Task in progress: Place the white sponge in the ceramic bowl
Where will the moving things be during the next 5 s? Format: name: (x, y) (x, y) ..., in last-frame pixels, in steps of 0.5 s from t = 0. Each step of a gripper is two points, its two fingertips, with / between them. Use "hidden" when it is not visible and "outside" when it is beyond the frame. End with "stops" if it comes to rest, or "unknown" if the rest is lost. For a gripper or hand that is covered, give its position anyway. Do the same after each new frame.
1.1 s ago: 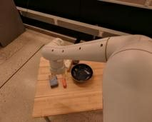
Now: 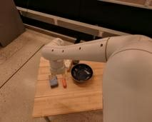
grey-blue sponge: (54, 81) (54, 81) (54, 81) (54, 81) (54, 81) (54, 81) (54, 81) (54, 81) (54, 81) (54, 78) (55, 72)
robot's right gripper: (53, 81)/(68, 79) (53, 81)/(68, 79) (53, 80)/(68, 79) (51, 74)/(66, 70) (51, 74)/(65, 70) (46, 77)/(59, 71) (49, 77)/(61, 72) (47, 79)/(59, 75) (48, 81)/(60, 77) (48, 83)/(59, 78) (52, 84)/(56, 82)

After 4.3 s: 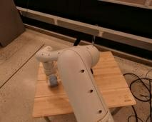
grey-blue sponge: (54, 81) (54, 74) (55, 68) (56, 61) (64, 62) (71, 62) (78, 63) (80, 67) (79, 69) (80, 70) (81, 72)
robot's right gripper: (48, 83)/(59, 78) (50, 84)/(57, 81) (55, 77)/(56, 77) (58, 59)/(59, 59) (63, 57)/(64, 57) (67, 59)/(68, 59) (81, 64)/(82, 64) (80, 67)/(81, 67) (80, 68)/(81, 69) (80, 70)/(80, 70) (81, 72)/(82, 72)

